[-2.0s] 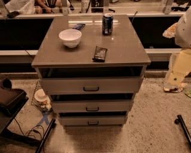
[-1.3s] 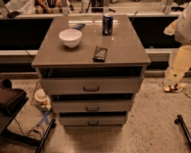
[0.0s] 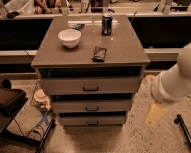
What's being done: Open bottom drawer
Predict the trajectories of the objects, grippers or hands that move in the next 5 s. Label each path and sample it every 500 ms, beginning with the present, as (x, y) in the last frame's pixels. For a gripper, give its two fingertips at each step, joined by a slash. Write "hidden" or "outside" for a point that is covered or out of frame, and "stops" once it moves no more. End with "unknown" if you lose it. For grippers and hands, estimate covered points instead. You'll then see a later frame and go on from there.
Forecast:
robot gripper with cream fingers: (146, 77)/(148, 125) (135, 96)/(136, 143) (130, 98)/(128, 143) (124, 103)/(125, 146) (121, 114)/(124, 152) (123, 117)/(121, 151) (124, 117)/(120, 150) (115, 120)/(114, 152) (104, 125)/(105, 152) (100, 126)/(101, 152) (96, 125)/(98, 152)

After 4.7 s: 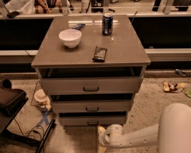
grey drawer with black handle: (93, 119) (93, 119) (93, 119) (93, 119) (93, 119) (93, 119) (93, 119) (93, 119) (93, 120) (93, 122) (92, 124)
robot gripper with cream fingers: (98, 126)/(100, 152) (95, 124)/(97, 151) (92, 123)/(94, 149) (90, 122)/(94, 147) (90, 121)/(95, 146) (91, 122)/(95, 146) (91, 122)/(95, 146) (92, 122)/(94, 145) (93, 124)/(94, 140) (93, 127)/(94, 135) (92, 131)/(93, 136)

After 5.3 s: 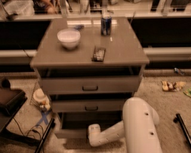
robot gripper with cream fingers: (92, 135)/(93, 138) (93, 135)/(94, 139) (92, 139)/(93, 142) (94, 140)/(95, 144) (100, 135)/(101, 139) (106, 131)/(107, 134) (108, 124)/(109, 127) (107, 122)/(108, 125) (107, 120)/(108, 123) (108, 121)/(109, 124) (109, 122)/(110, 125)

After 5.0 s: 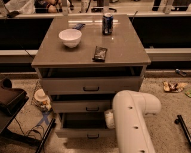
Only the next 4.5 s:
grey drawer with black handle: (93, 125) (93, 126) (93, 129) (93, 131) (93, 134) (93, 136) stops
robot gripper with cream fingers: (109, 122)/(110, 125) (111, 127)/(112, 129) (112, 134)/(113, 136) (112, 136)/(113, 139) (113, 142)/(114, 144) (114, 146)/(115, 149) stops

